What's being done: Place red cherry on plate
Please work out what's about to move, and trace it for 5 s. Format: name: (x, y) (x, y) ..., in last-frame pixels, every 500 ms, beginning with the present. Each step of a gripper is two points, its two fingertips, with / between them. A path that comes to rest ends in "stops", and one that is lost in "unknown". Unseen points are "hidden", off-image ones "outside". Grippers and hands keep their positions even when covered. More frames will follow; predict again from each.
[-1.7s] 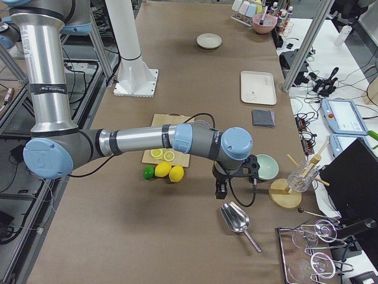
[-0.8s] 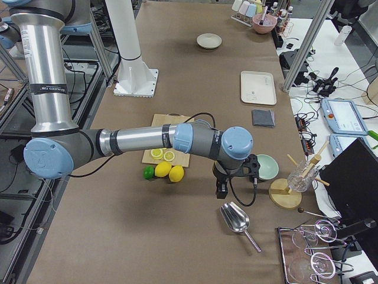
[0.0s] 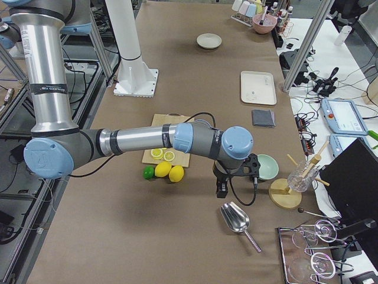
robot's left gripper: outside/(216, 2) (215, 11)/(213, 11) (217, 20)/(214, 21) (217, 25)/(214, 27) (215, 30)/(213, 32) (214, 33)/(212, 35) (212, 34)/(210, 36) (211, 35)/(210, 35) (211, 35)/(211, 35) (213, 35)/(213, 35) (220, 38)/(220, 38)

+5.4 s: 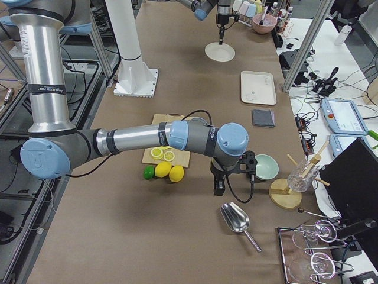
round cream plate: (220, 51) (214, 64) (209, 76) (209, 77) (209, 79) hidden hidden hidden hidden (209, 79) (209, 79)
robot's left gripper: (218, 48)/(218, 48) (210, 60)/(210, 61) (209, 68)/(209, 68) (210, 68)/(210, 71) (215, 52)/(215, 56) (224, 28)/(224, 30) (226, 18)/(226, 20) (224, 16)/(223, 17) (222, 10)/(221, 11) (221, 8)/(220, 9) (223, 8)/(222, 8)
robot's right gripper: (216, 168)/(216, 190) (216, 168)/(216, 190) (213, 168)/(213, 190) (209, 168)/(209, 190) (211, 163)/(211, 186) (208, 141)/(207, 162) (206, 127)/(206, 147) (206, 125)/(207, 145) (209, 129)/(208, 148) (213, 108)/(212, 126) (204, 93)/(203, 110)

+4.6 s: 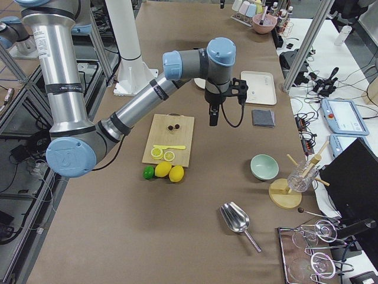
robot's left gripper: (221, 8)/(220, 9) (223, 7)/(222, 8) (222, 7)/(221, 8) (225, 10)/(224, 10) (226, 12)/(225, 12) (228, 12)/(227, 13) stops
robot's right gripper: (212, 105)/(211, 123) (204, 93)/(203, 110) (204, 89)/(203, 104) (203, 89)/(201, 104) (194, 90)/(191, 103) (185, 101)/(183, 113) (184, 112)/(182, 123) (180, 116)/(178, 127) (177, 119)/(175, 130) (176, 124)/(174, 134) (175, 125)/(173, 134)

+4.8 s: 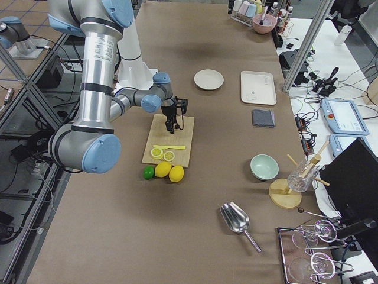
pair of dark red cherries: (174, 127) (174, 127) (174, 128) (174, 127) (174, 125) (180, 113) (190, 88) (197, 70) (198, 66) (202, 68) (207, 71)
robot's right gripper: (175, 124)/(173, 134) (174, 126)/(173, 133) (173, 127)/(172, 132) (173, 128)/(172, 131) (172, 125)/(172, 127) (177, 112)/(177, 114) (189, 84)/(188, 85) (196, 68)/(196, 69) (196, 64)/(196, 65) (198, 64)/(198, 65) (205, 67)/(205, 68)

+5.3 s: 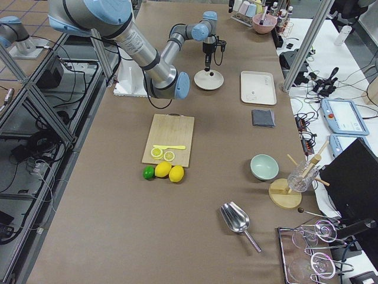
pair of dark red cherries: (209, 72) (208, 76) (207, 79) stops
robot's left gripper: (230, 12)/(229, 13) (230, 12)/(229, 13) (230, 12)/(229, 13) (230, 12)/(229, 13) (230, 11)/(229, 13) (230, 11)/(229, 12) (230, 11)/(229, 13) (229, 10)/(228, 13) (227, 1)/(227, 5) stops
robot's right gripper: (208, 71)/(208, 72) (209, 74)/(208, 75) (206, 77)/(205, 79) (207, 70)/(205, 76) (206, 64)/(204, 73) (212, 78)/(212, 89) (216, 110)/(220, 123) (217, 140)/(223, 157) (207, 165)/(214, 184) (205, 191)/(211, 212) (216, 178)/(223, 199)

